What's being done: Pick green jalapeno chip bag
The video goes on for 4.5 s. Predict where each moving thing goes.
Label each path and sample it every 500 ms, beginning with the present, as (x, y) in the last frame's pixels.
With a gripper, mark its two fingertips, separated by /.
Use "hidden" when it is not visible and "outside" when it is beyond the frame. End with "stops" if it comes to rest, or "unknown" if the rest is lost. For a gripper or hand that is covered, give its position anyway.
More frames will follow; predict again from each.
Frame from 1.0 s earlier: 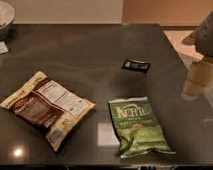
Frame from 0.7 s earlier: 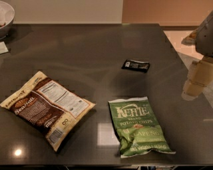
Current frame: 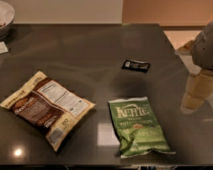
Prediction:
green jalapeno chip bag: (138, 127) (138, 127) (138, 127) (138, 127) (138, 126) (139, 119) (142, 106) (145, 88) (147, 69) (149, 61)
robot gripper: (175, 52)/(186, 112) (161, 71)/(177, 134) (147, 90)/(165, 155) (142, 103)/(158, 163) (138, 118)/(149, 157) (142, 118)/(147, 138) (147, 107)/(150, 120) (152, 90)/(154, 102) (155, 71)/(158, 82) (157, 63)/(159, 75)

